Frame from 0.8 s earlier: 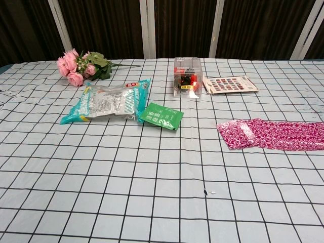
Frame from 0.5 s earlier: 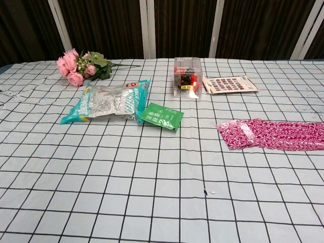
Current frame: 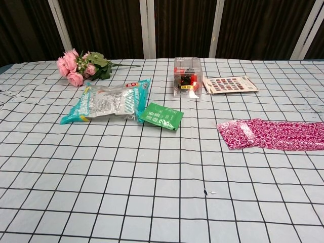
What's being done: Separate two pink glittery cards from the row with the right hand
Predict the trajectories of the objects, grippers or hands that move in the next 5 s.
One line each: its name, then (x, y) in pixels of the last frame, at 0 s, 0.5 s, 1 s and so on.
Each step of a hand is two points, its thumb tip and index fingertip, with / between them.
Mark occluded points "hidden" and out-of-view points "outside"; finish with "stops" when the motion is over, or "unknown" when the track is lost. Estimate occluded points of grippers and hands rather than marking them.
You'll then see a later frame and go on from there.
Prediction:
pink patterned card: (233, 135) (233, 135) (233, 135) (233, 135) (233, 135) (233, 135) (232, 135) (221, 138) (202, 144) (197, 146) (197, 146)
right robot hand: outside outside outside (300, 139)/(259, 121) (271, 145)/(234, 129) (266, 147)/(231, 132) (265, 151)/(231, 135) (255, 158)/(220, 140) (237, 164)/(202, 145) (243, 147)/(210, 130) (266, 140)/(233, 124)

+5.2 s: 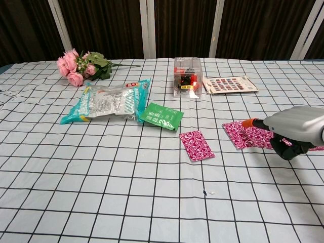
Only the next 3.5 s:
pink patterned card: (239, 135) (239, 135) (237, 137) (243, 150) (250, 166) stops
right robot hand: (275, 140)/(241, 124) (274, 146)/(240, 130) (272, 152)/(238, 134) (282, 167)/(243, 147) (297, 184)/(251, 161) (304, 177)/(256, 152) (323, 114)/(300, 87) outside

